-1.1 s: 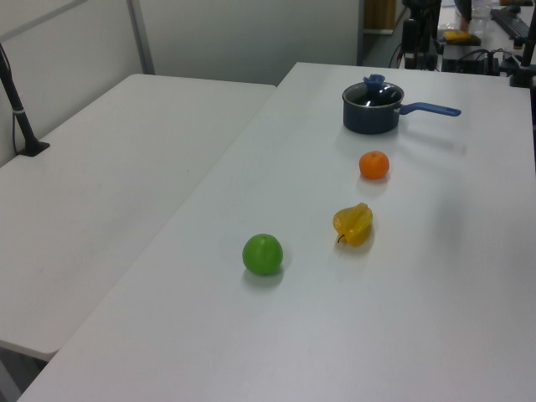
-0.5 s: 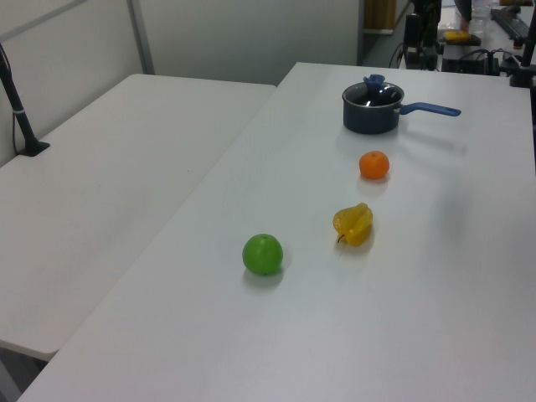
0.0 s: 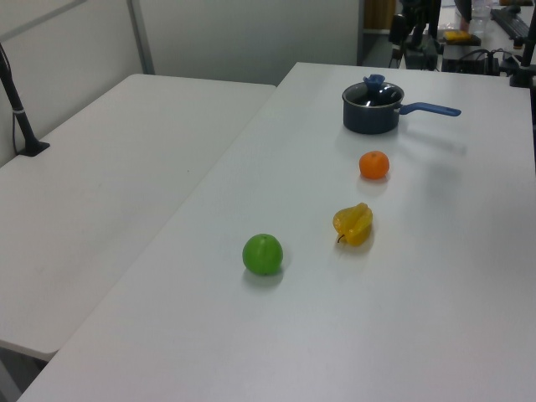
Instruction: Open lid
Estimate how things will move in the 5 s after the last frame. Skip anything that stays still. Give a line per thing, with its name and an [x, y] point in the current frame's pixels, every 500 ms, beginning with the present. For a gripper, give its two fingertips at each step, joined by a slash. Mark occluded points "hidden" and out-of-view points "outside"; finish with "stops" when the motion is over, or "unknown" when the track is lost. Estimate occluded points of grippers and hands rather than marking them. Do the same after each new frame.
glass lid with blue knob: [373, 93] [373, 93] [373, 93] [373, 93] [373, 93] [373, 92] [370, 83] [354, 92] [334, 141] [324, 177] [317, 187]
black robot gripper: [395, 59]/[414, 48] [381, 59]/[403, 49] [368, 74]/[390, 64] [363, 83]/[385, 72] [364, 86]/[384, 75] [367, 85]/[381, 77] [363, 75]/[376, 68] [346, 83]/[360, 75] [326, 134]/[340, 123] [315, 173]/[329, 161] [308, 182]/[323, 171]

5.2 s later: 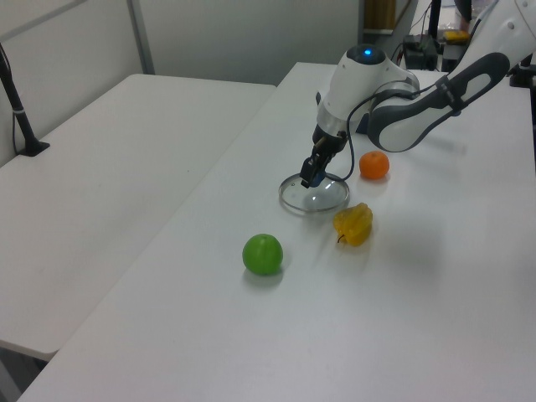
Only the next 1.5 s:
black robot gripper: [306, 186]/[321, 174] [302, 186]/[322, 170] [315, 146]/[338, 126] [380, 93]/[391, 78]

